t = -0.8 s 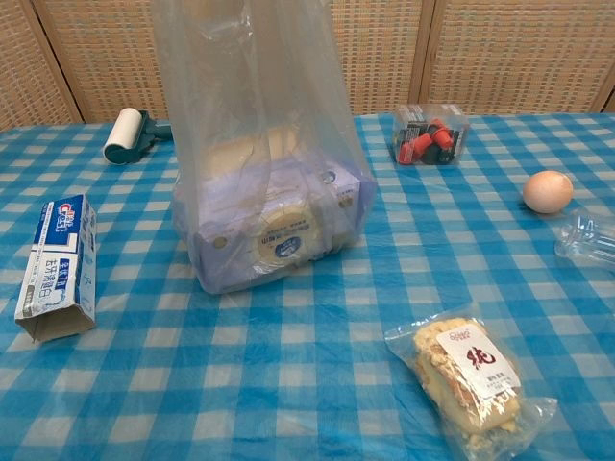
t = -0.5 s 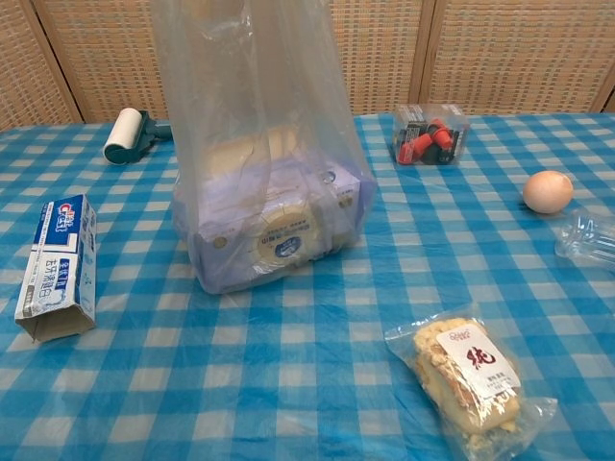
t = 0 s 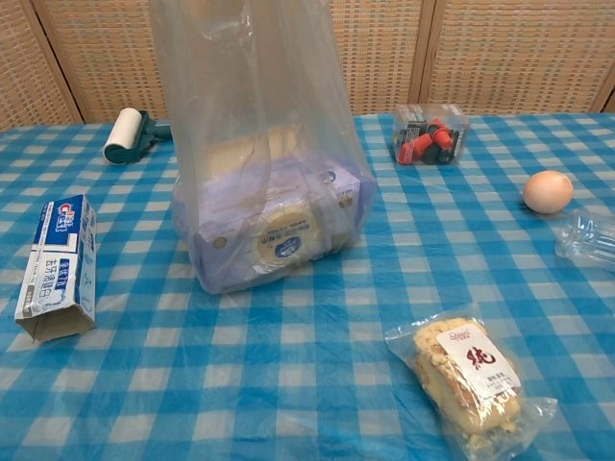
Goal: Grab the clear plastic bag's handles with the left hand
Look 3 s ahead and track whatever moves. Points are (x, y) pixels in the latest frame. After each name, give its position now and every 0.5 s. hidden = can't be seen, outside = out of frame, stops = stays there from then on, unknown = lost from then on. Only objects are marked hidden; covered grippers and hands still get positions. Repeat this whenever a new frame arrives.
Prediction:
clear plastic bag with purple wipes pack: (265, 150) (263, 148) (269, 152) (274, 157) (279, 158) (277, 153) (270, 149)

